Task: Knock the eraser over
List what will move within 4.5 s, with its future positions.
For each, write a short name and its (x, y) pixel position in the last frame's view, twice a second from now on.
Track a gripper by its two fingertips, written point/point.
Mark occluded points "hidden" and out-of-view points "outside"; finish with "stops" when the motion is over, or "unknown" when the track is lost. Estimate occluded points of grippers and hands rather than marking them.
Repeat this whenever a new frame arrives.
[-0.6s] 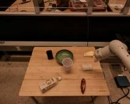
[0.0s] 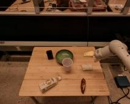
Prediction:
black eraser: (50, 55) (50, 55) (50, 55) (50, 55) (50, 55) (50, 55) (50, 55) (50, 55) (50, 56) (51, 61)
robot's right gripper: (93, 61)/(84, 57) (93, 61)/(84, 57) (93, 61)/(84, 57) (93, 60)/(83, 56) (77, 47)/(68, 45) (63, 41)/(56, 40) (54, 41)/(53, 40) (51, 46)/(51, 46) (51, 50)/(50, 50) (53, 54)/(52, 54)

